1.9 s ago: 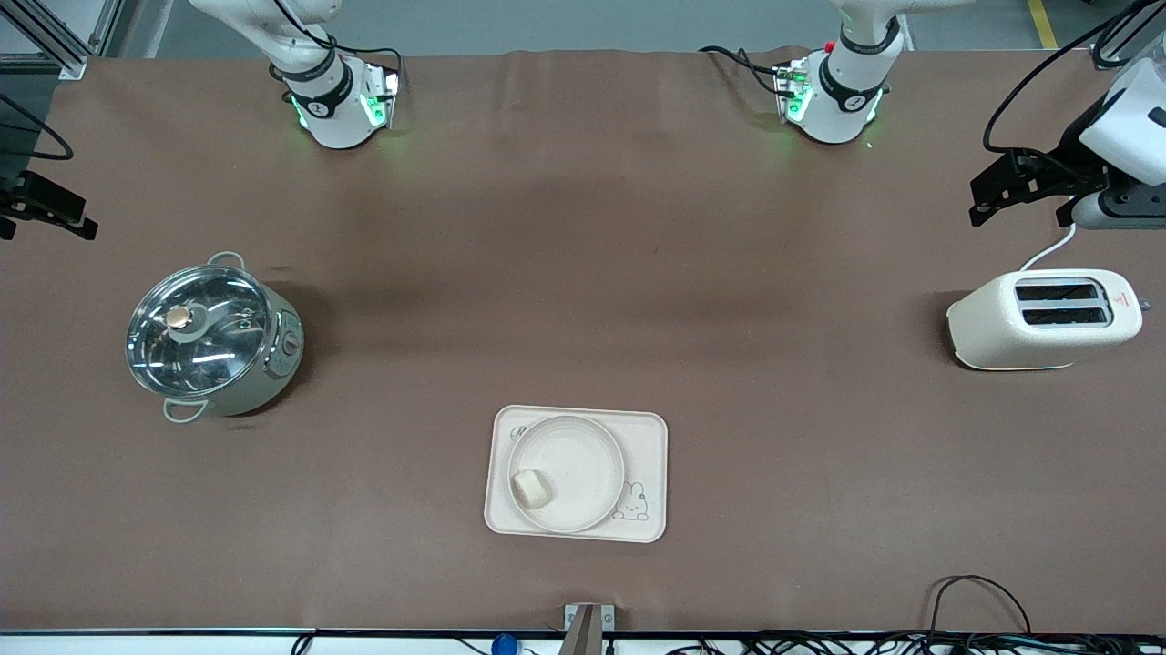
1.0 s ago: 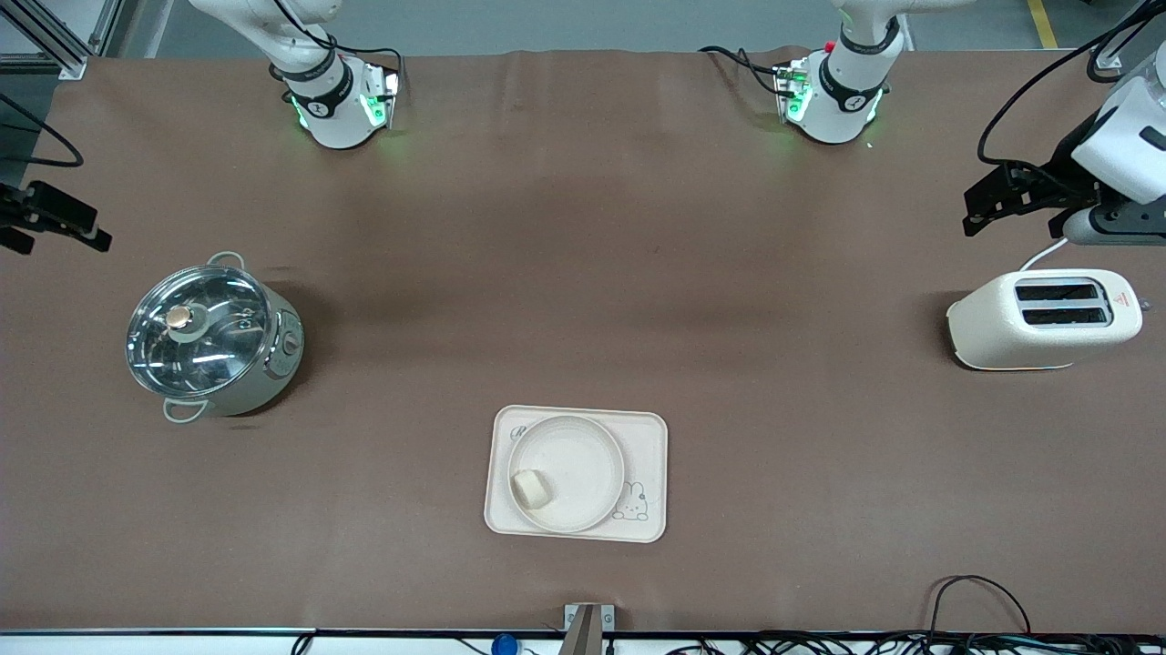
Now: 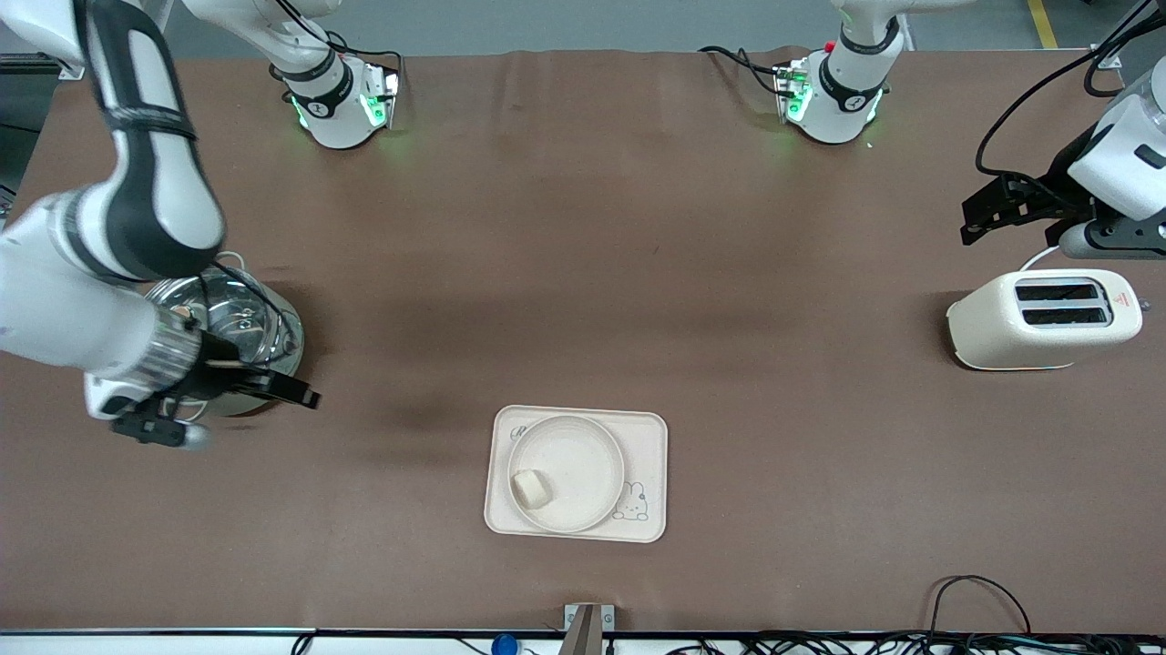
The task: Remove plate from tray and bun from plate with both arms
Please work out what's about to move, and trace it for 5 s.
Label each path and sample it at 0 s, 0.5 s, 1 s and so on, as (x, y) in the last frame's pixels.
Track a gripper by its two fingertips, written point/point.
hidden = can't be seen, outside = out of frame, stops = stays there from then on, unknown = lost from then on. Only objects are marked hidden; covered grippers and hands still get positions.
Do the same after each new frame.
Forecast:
round white plate: (567, 473) (567, 473) (567, 473) (567, 473) (567, 473) (570, 470) (572, 468) (577, 468) (583, 460) (585, 393) (585, 356)
small pale bun: (530, 488) (530, 488) (530, 488) (530, 488) (531, 488) (535, 488) (539, 488) (544, 489) (550, 482) (553, 417) (555, 378)
robot's left gripper: (967, 238)/(1045, 240) (964, 243)/(1040, 245) (964, 245)/(1040, 247) (979, 247)/(1055, 247) (984, 247)/(1060, 246) (984, 247)/(1060, 246) (980, 250)/(1055, 249) (974, 255)/(1049, 255) (973, 256)/(1047, 256) (968, 266)/(1042, 266) (965, 267)/(1039, 268)
robot's right gripper: (264, 393)/(311, 401) (399, 412)/(443, 427) (466, 423)/(505, 442) (501, 429)/(528, 442) (507, 438)/(526, 447) (513, 441)/(526, 447) (522, 444)/(524, 445) (526, 445)/(528, 446) (532, 437)/(534, 438) (528, 371)/(530, 372) (539, 336)/(541, 336)

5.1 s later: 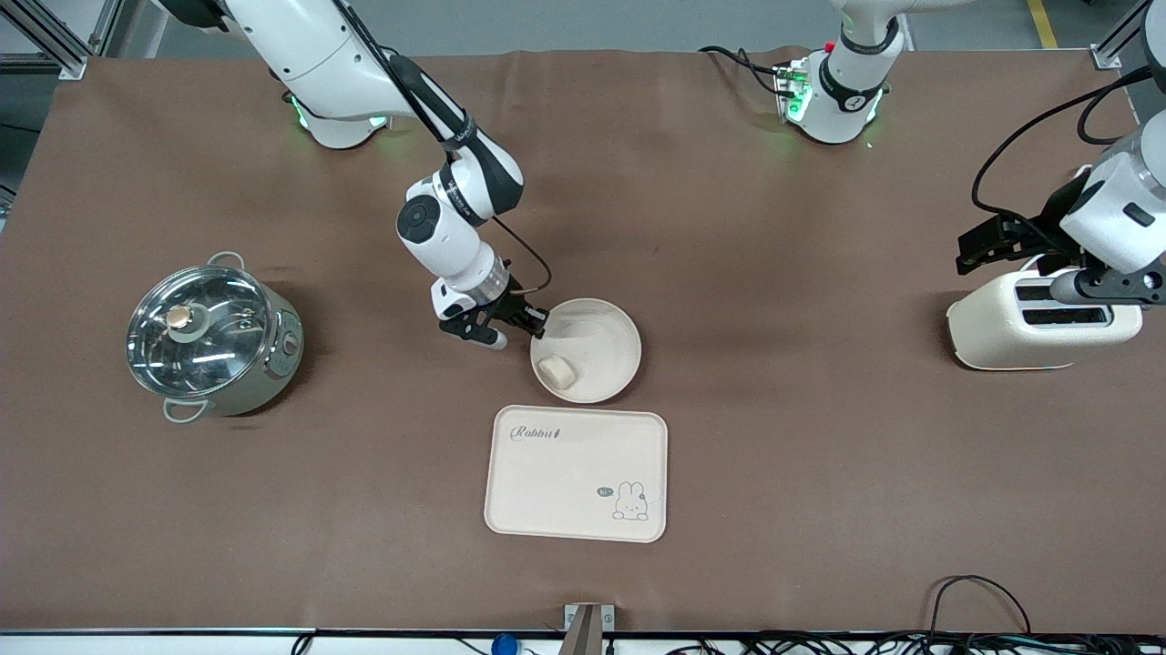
small pale bun: (556, 373) (563, 371) (559, 368) (559, 368) (559, 368) (559, 368) (559, 368) (614, 383) (706, 402) (803, 417) (812, 420)
robot's left gripper: (962, 268)/(1036, 269) (932, 277)/(1005, 282) (808, 308)/(873, 306) (661, 339)/(718, 331) (559, 362)/(606, 350) (544, 371)/(583, 359) (554, 376)/(568, 371) (603, 393)/(611, 388) (733, 415)/(740, 408) (816, 434)/(825, 421) (814, 445)/(844, 408)
robot's right gripper: (538, 334)/(540, 335) (539, 332)/(546, 333) (523, 333)/(550, 340) (437, 344)/(478, 352) (262, 343)/(313, 344) (95, 265)/(155, 268) outside/(71, 221) (12, 220)/(93, 222) (0, 209)/(83, 211) stops

